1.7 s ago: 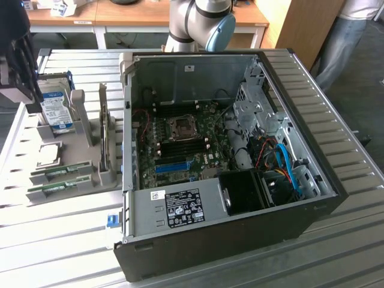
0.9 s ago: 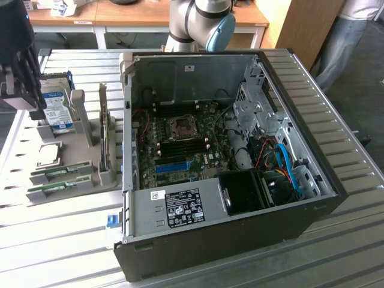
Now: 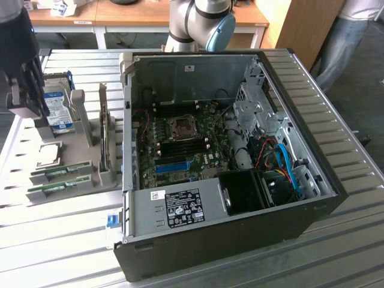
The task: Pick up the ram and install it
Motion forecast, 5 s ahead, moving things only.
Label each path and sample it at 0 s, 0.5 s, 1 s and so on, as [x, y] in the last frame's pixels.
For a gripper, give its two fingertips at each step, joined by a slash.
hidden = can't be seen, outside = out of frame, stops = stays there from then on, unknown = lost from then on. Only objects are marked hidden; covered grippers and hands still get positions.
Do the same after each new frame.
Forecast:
black robot gripper: [42, 126]/[44, 121] [44, 130]/[46, 125] [46, 134]/[48, 128] [47, 137]/[50, 132] [49, 141]/[51, 135] [50, 144]/[52, 139] [52, 147]/[54, 142] [53, 150]/[55, 145] [54, 152]/[55, 146] [54, 152]/[56, 147] [54, 156]/[55, 150]

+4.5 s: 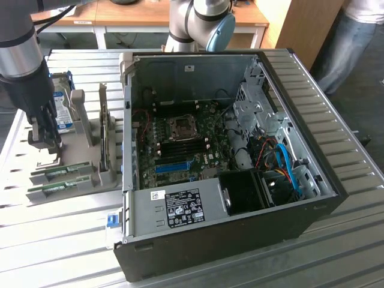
black robot gripper: [54, 152]/[56, 147] [54, 156]/[55, 150] [53, 160]/[55, 155] [52, 166]/[53, 160] [51, 170]/[53, 164] [50, 173]/[52, 167] [50, 175]/[52, 170] [52, 179]/[53, 173] [53, 182]/[55, 177] [55, 185]/[57, 180] [56, 187]/[58, 182]

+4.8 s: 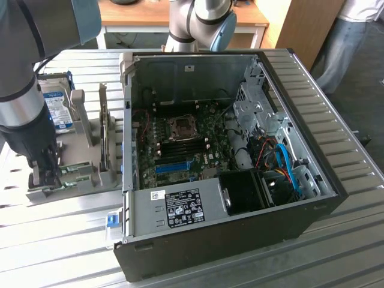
black robot gripper: [56, 187]/[58, 182] [57, 188]/[59, 182] [60, 188]/[61, 182] [64, 187]/[66, 181] [67, 188]/[68, 182] stops

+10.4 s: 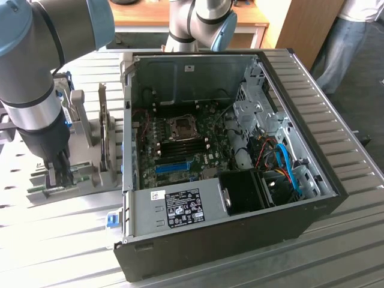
green RAM stick: [59, 185] [58, 184] [57, 182] [55, 179] [54, 176] [52, 173] [49, 168] [46, 162] [44, 157] [41, 151] [39, 145]
black robot gripper: [68, 184]/[68, 182] [67, 183]/[68, 180] [66, 181]/[67, 178] [65, 178]/[65, 175] [63, 174]/[63, 172] [61, 171]/[62, 169] [59, 166]/[59, 163] [56, 160]/[57, 158] [53, 155]/[54, 153] [51, 150]/[51, 147] [48, 144]/[49, 142]

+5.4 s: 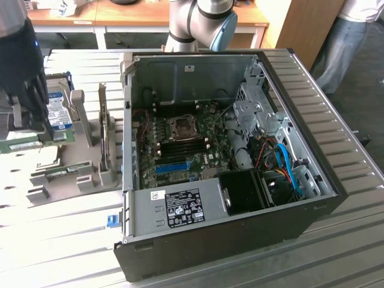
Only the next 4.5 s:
green RAM stick: [37, 141] [33, 134] [29, 127] [26, 121] [24, 117] [22, 113] stops
black robot gripper: [46, 140]/[47, 137] [43, 133]/[44, 131] [40, 126]/[40, 124] [37, 120]/[37, 117] [34, 115]/[35, 112] [32, 110]/[33, 108] stops

